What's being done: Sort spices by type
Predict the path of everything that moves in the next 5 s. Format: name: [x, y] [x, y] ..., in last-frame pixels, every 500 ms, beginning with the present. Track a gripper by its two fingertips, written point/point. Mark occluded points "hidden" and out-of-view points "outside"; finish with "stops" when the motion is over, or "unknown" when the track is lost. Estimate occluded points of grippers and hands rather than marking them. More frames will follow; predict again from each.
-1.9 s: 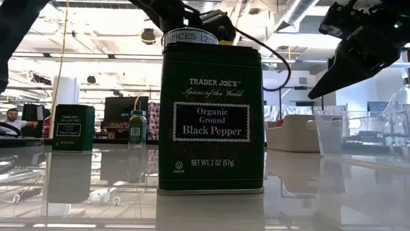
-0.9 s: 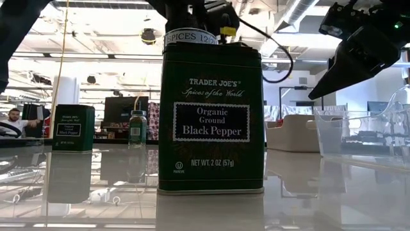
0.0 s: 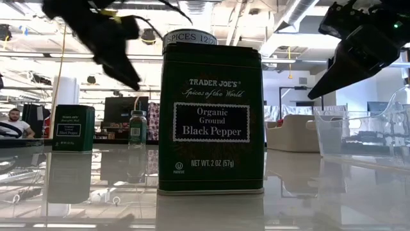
red spice tin: hidden hidden hidden hidden hidden hidden hidden hidden hidden [252, 88] [288, 87]
robot's left gripper: [140, 88]/[140, 80] [112, 88]/[105, 86] [107, 91]/[101, 87] stops
robot's right gripper: [309, 96]/[309, 97] [298, 95]/[302, 98] [283, 87]/[292, 93] [235, 53]/[240, 61] [215, 99]/[215, 99] [222, 117]/[223, 115] [226, 123]/[225, 123] [220, 125]/[220, 125] [221, 125]/[221, 125] [233, 87]/[231, 90] [288, 75]/[283, 77]

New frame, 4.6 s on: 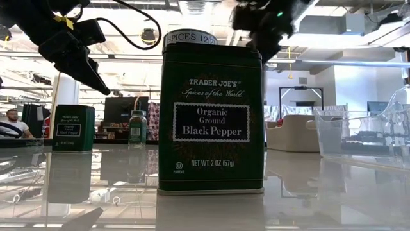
red spice tin: [252, 88] [297, 87] [305, 105] [305, 128] stops
robot's right gripper: [247, 77]/[243, 81] [297, 82]/[292, 83] [304, 101]/[299, 101] [304, 125]/[297, 124] [302, 130]/[295, 129] [302, 131]/[295, 129] [302, 131]/[295, 129] [302, 131]/[295, 129] [303, 132]/[295, 129] [303, 132]/[295, 129] [302, 126]/[292, 123]

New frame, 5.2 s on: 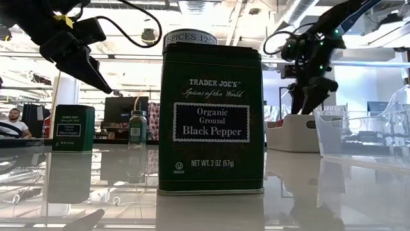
robot's left gripper: [109, 89]/[103, 86] [109, 89]/[103, 86] [110, 89]/[104, 85] [112, 87]/[110, 80] [114, 86]/[112, 79] [112, 88]/[110, 79] [107, 95]/[92, 88] [100, 121]/[79, 119] [97, 122]/[81, 120] [101, 113]/[95, 112] [156, 88]/[154, 86]
robot's right gripper: [302, 118]/[292, 117] [295, 92]/[293, 96] [294, 63]/[303, 71] [290, 58]/[301, 63] [290, 101]/[301, 97] stops

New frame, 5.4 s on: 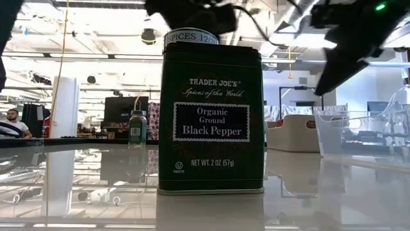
robot's left gripper: [230, 87]/[230, 84] [263, 125]/[265, 123] [263, 120]/[265, 118] [241, 90]/[241, 85] [161, 76]/[158, 71] [113, 93]/[106, 89] [110, 96]/[103, 92] [109, 97]/[102, 93] stops
robot's right gripper: [316, 94]/[324, 89] [339, 81]/[347, 78] [338, 81]/[347, 78] [338, 81]/[347, 78] [324, 76]/[335, 75] [257, 71]/[263, 75] [247, 78]/[247, 86] [243, 97]/[241, 102] [254, 117]/[252, 118] stops

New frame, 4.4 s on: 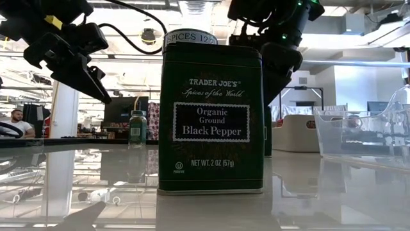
green black pepper tin: [251, 132] [250, 131] [266, 99] [334, 75] [376, 102] [365, 123] [366, 130] [366, 130] [360, 121] [359, 122] [360, 126]
robot's right gripper: [254, 117]/[252, 118] [253, 117]/[251, 117] [259, 92]/[256, 94] [339, 45]/[329, 51] [386, 88]/[371, 92] [370, 106]/[359, 107] [370, 115]/[357, 115] [371, 113]/[358, 114] [365, 101]/[350, 102] [363, 104]/[350, 105] [366, 115]/[352, 115]

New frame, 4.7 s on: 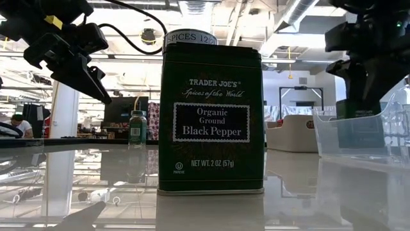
robot's right gripper: [365, 109]/[351, 110] [367, 113]/[351, 113] [367, 112]/[350, 113] [370, 111]/[347, 112] [348, 71]/[334, 80] [397, 60]/[400, 73] outside outside outside outside outside

